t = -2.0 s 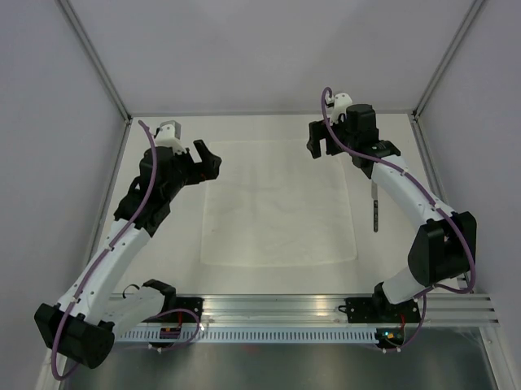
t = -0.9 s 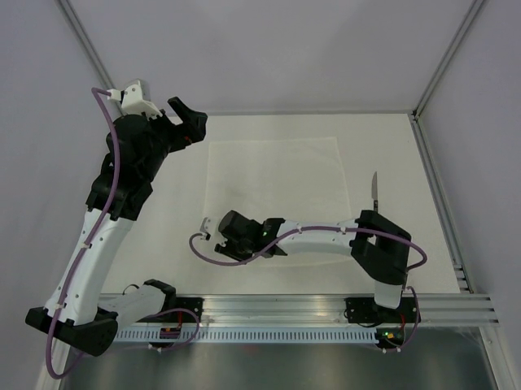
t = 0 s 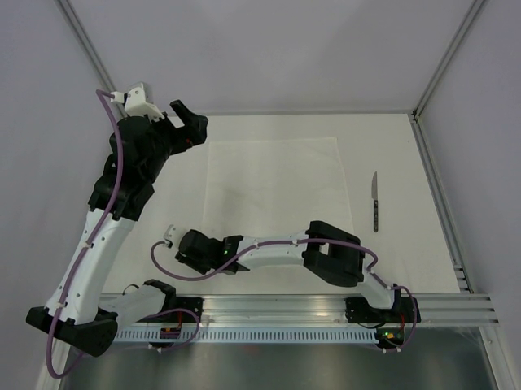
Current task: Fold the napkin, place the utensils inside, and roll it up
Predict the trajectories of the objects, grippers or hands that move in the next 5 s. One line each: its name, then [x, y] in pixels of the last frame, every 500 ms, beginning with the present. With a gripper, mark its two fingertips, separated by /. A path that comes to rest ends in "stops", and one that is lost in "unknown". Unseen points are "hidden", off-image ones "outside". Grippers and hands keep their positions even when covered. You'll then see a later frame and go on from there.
white cloth napkin: [277, 203] [277, 203] [277, 203] [277, 203] [277, 203] [277, 203] [277, 203] [268, 212] [264, 215] [271, 209] [277, 205]
robot's left gripper: [177, 127]/[205, 118] [177, 129]/[205, 120] [178, 130]/[206, 121] [178, 131]/[206, 123] [180, 133]/[207, 124] [179, 131]/[207, 122] [173, 129]/[201, 119] [156, 125]/[183, 113] [152, 123]/[178, 110] [159, 118]/[183, 105] [169, 121]/[191, 109]
robot's right gripper: [194, 262]/[197, 256] [195, 263]/[199, 255] [195, 263]/[199, 255] [196, 261]/[200, 255] [198, 261]/[202, 255] [201, 255]/[202, 253] [206, 254]/[206, 254] [186, 253]/[186, 253] [200, 230]/[200, 230] [235, 188]/[235, 188] [263, 170]/[263, 170]

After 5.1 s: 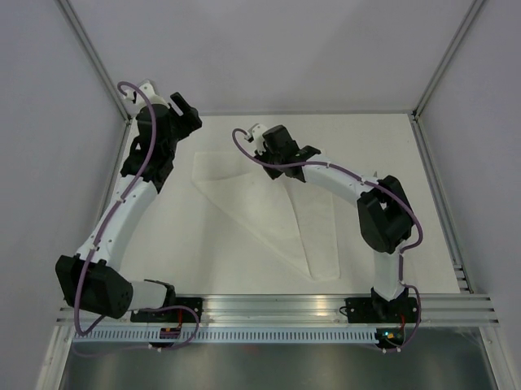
white cloth napkin: [279, 203] [281, 202] [283, 200] [284, 199] [285, 198] [286, 197] [287, 196] stops
robot's left gripper: [173, 122]/[194, 110] [188, 133]/[207, 123] [194, 139]/[211, 129] [198, 144]/[214, 133] stops
robot's right gripper: [269, 168]/[269, 168] [279, 169]/[279, 169] [291, 160]/[291, 160] [297, 156]/[297, 156] [305, 151]/[305, 151] [306, 150]/[306, 150] [305, 143]/[305, 143] [308, 142]/[308, 142] [308, 137]/[308, 137] stops

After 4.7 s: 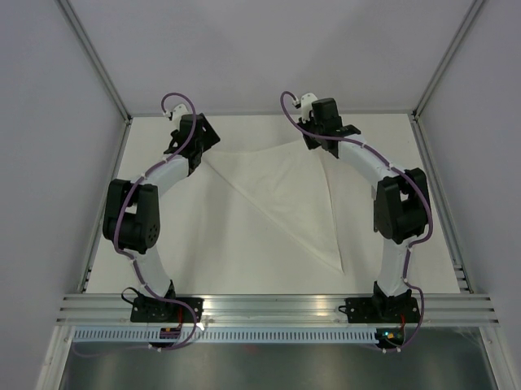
robot's left gripper: [197, 144]/[213, 134] [197, 143]/[213, 133] [197, 143]/[213, 133] [198, 142]/[214, 132] [205, 153]/[220, 144] [242, 163]/[245, 160] [251, 178]/[253, 175] [252, 188]/[253, 186] stops
robot's right gripper: [309, 138]/[309, 138] [313, 139]/[313, 139] [316, 146]/[316, 146] [317, 148]/[324, 145] [313, 147]/[314, 147] [289, 174]/[289, 174] [271, 202]/[271, 202] [262, 213]/[262, 213] [268, 225]/[268, 225] [290, 247]/[290, 247] [304, 242]/[304, 242]

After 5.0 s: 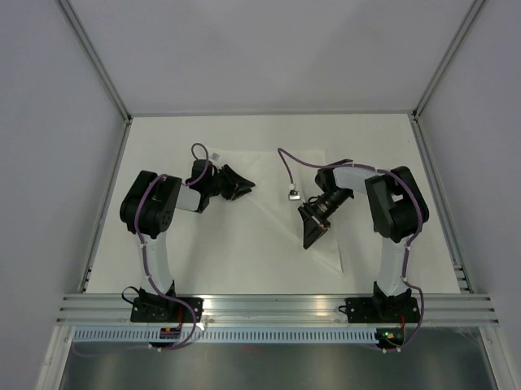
black-handled knife: [375, 202] [375, 202] [375, 202] [375, 202] [376, 202] [376, 196] [373, 169] [301, 179] [270, 189] [260, 197] [260, 201]
robot's left gripper: [251, 188]/[254, 184] [254, 148]/[261, 141] [252, 146]/[260, 140] [252, 153]/[260, 147] [251, 154]/[260, 149] [251, 156]/[259, 150] [229, 149]/[239, 141] [201, 149]/[211, 137] [188, 150]/[198, 138] stops
robot's right gripper: [304, 246]/[304, 246] [380, 173]/[387, 172] [383, 197]/[396, 197] [377, 202]/[389, 201] [375, 210]/[384, 209] [380, 209]/[380, 209] [374, 176]/[374, 176] [304, 182]/[304, 182] [276, 197]/[276, 197] [267, 201]/[267, 201] [268, 206]/[268, 206]

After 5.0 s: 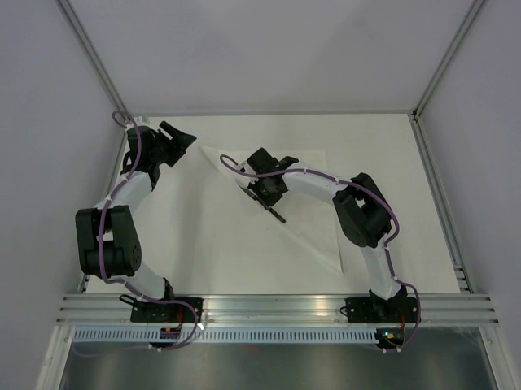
robot's left gripper: [185, 150]/[194, 138] [186, 152]/[195, 139] [188, 155]/[197, 143] [190, 158]/[199, 145] [192, 164]/[202, 152] [194, 163]/[203, 151] [199, 154]/[207, 143] [202, 155]/[209, 145] [201, 155]/[206, 149] [203, 152]/[204, 151] [222, 149]/[222, 149]
robot's right gripper: [268, 206]/[268, 206] [269, 208]/[269, 208] [269, 209]/[269, 209] [268, 209]/[268, 209] [268, 209]/[268, 209] [266, 211]/[269, 208] [269, 206]/[272, 203] [281, 167]/[285, 165] [288, 165]/[292, 163] [296, 164]/[300, 162] [311, 157]/[315, 156]

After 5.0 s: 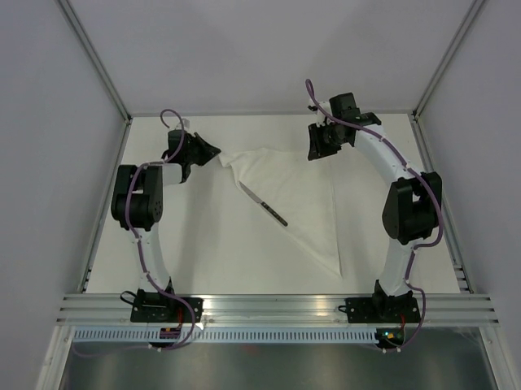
white cloth napkin: [291, 195] [295, 199] [300, 203] stops
robot's left gripper: [220, 150]/[220, 150] [249, 151]/[249, 151] [277, 194]/[277, 194] [286, 206]/[286, 206] [284, 211]/[292, 215] [284, 207]/[295, 213] [313, 231]/[325, 248] [327, 258]/[335, 282] [334, 255]/[342, 280] [338, 265]/[341, 281] [341, 272]/[342, 281]
robot's right gripper: [310, 158]/[314, 156] [321, 154]/[325, 153] [326, 160]/[330, 159] [327, 165]/[331, 164] [327, 166]/[331, 165] [329, 166]/[333, 165] [338, 168]/[342, 167] [373, 154]/[378, 153] [380, 153]/[385, 152] stops

